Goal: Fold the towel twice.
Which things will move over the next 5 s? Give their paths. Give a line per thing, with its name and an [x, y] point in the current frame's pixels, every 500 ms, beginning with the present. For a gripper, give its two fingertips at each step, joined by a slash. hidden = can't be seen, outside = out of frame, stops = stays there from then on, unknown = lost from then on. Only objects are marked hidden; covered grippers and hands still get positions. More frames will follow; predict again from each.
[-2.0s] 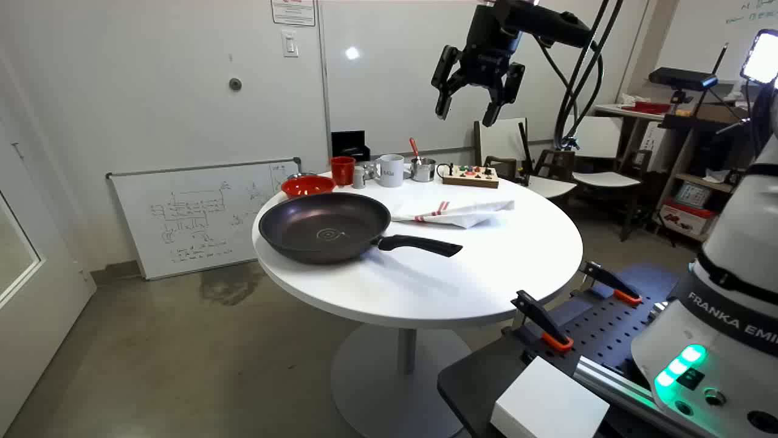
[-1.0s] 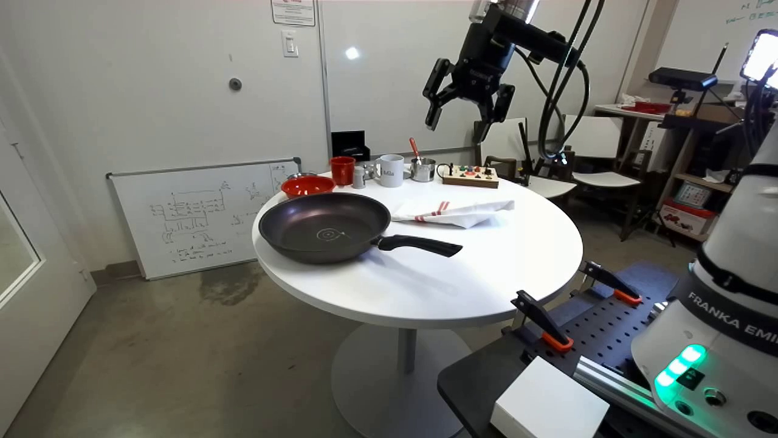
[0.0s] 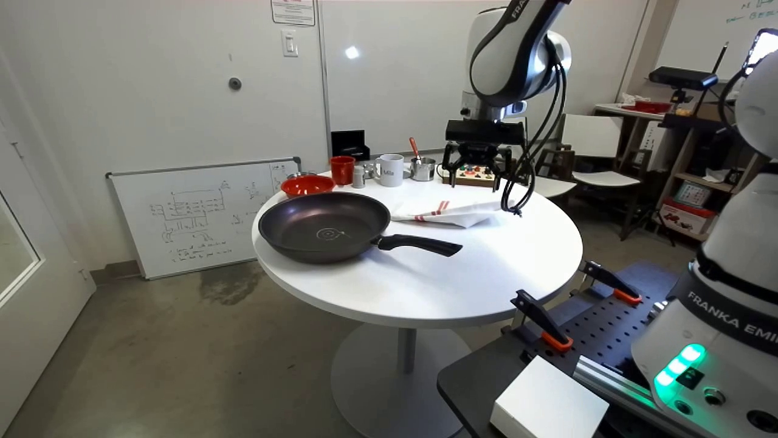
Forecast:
white towel with red stripes: [452, 213] [452, 213] [452, 213] [452, 214] [452, 214] [451, 209] [451, 196] [422, 202] [422, 216] [424, 225] [424, 229]
gripper: [490, 191]/[453, 187] [495, 206]/[465, 199] [502, 210]/[481, 199] [506, 224]/[494, 215] [490, 228]/[486, 224] [482, 212]/[481, 211] [466, 176]/[465, 175] [425, 183]/[423, 183] [413, 219]/[411, 218] [425, 231]/[423, 231] [418, 228]/[416, 228]

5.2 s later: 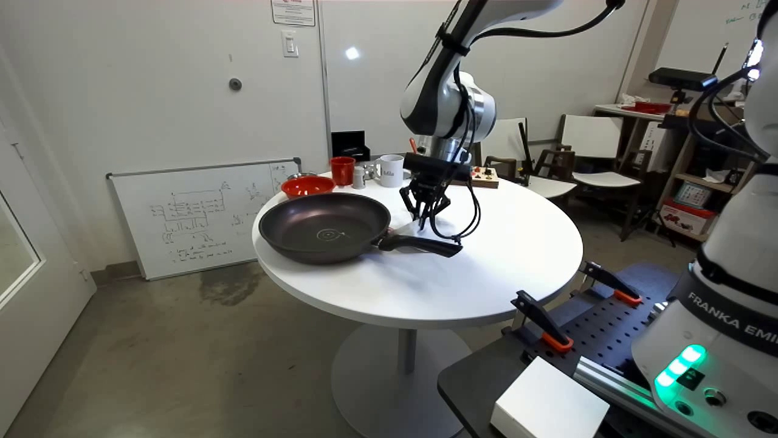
gripper: [417, 231]/[415, 230] [418, 233]/[416, 233] [422, 232]/[406, 230] [433, 228]/[400, 222] [433, 218]/[400, 211] [434, 210]/[403, 202] [427, 203]/[399, 194] [426, 204]/[398, 195] [420, 209]/[394, 201] [418, 215]/[395, 209] [413, 220]/[406, 217]

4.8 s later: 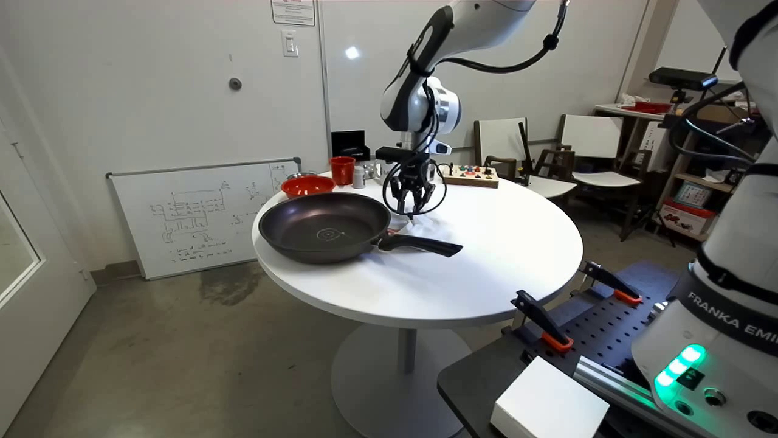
white towel with red stripes: [422, 227] [422, 227] [422, 227] [424, 224] [428, 216] [432, 212] [432, 221] [432, 231] [433, 238] stops
gripper: [416, 218]/[402, 214] [411, 219]/[410, 219] [411, 219]/[411, 219] [420, 198]/[419, 198] [434, 187]/[434, 187] [440, 179]/[439, 179] [439, 189]/[438, 189] [439, 214]/[438, 214] [436, 230]/[435, 229] [435, 250]/[434, 250] [435, 258]/[434, 257]

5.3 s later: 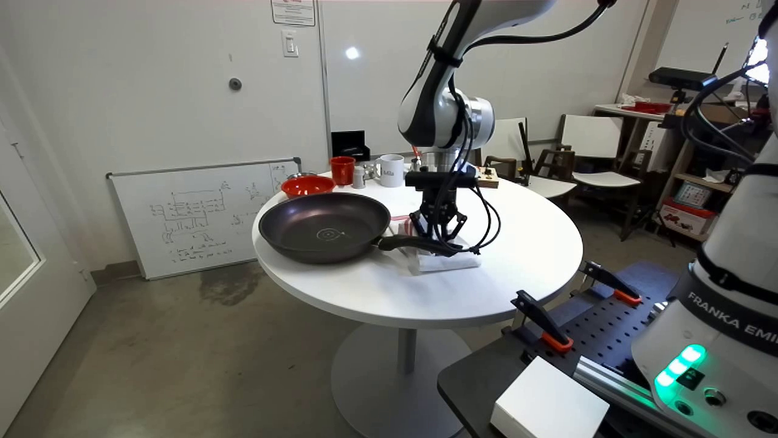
white towel with red stripes: [434, 241] [433, 239] [433, 238] [433, 238] [433, 238] [433, 238] [433, 238] [434, 240] [433, 238] [432, 234] [428, 221]
gripper: [440, 258]/[431, 257] [460, 225]/[430, 226] [452, 170]/[415, 170] [433, 186]/[401, 180] [426, 197]/[398, 191] [427, 205]/[401, 199] [429, 210]/[405, 204] [424, 210]/[409, 207] [424, 212]/[421, 211] [427, 213]/[427, 213] [423, 192]/[422, 192]

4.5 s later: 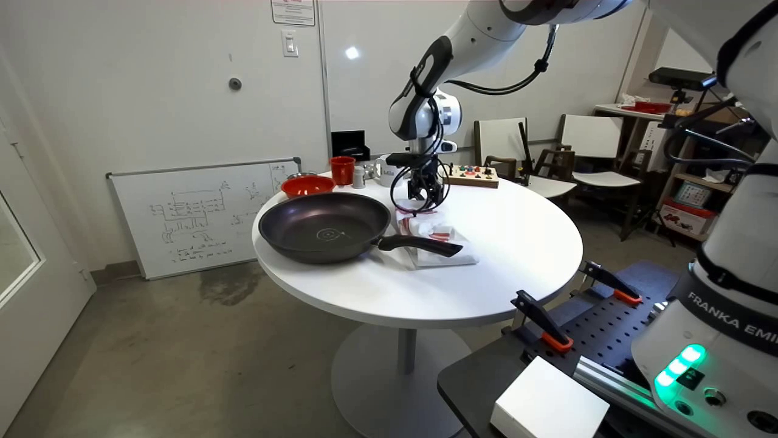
white towel with red stripes: [432, 234] [428, 221] [427, 218] [428, 220] [429, 221] [430, 225] [431, 234] [432, 240] [432, 244] stops
gripper: [427, 212]/[427, 212] [423, 190]/[423, 190] [432, 180]/[432, 180] [441, 183]/[441, 183] [437, 189]/[437, 189] [443, 198]/[442, 198] [441, 219]/[440, 220] [446, 234]/[445, 234] [441, 245]/[441, 245] [440, 266]/[440, 266] [440, 271]/[440, 271]

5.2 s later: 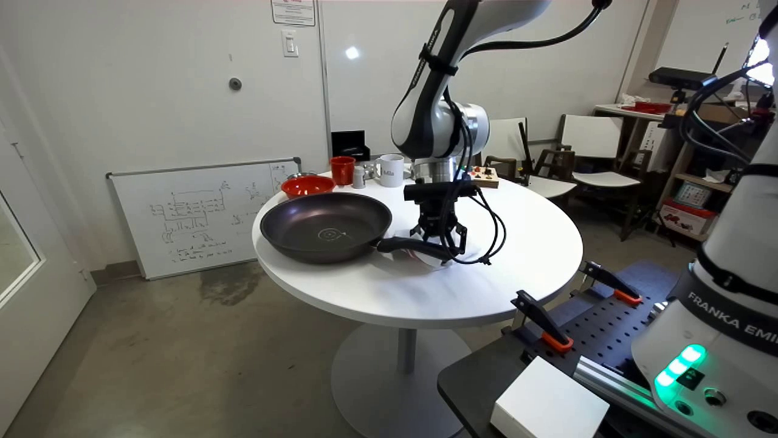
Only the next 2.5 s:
white towel with red stripes: [432, 248] [430, 240] [436, 234] [444, 230] [451, 226] [457, 222]
gripper: [440, 270]/[440, 270] [437, 260]/[437, 260] [443, 257]/[443, 257] [453, 252]/[453, 252] [457, 242]/[457, 242] [462, 239]/[452, 237]

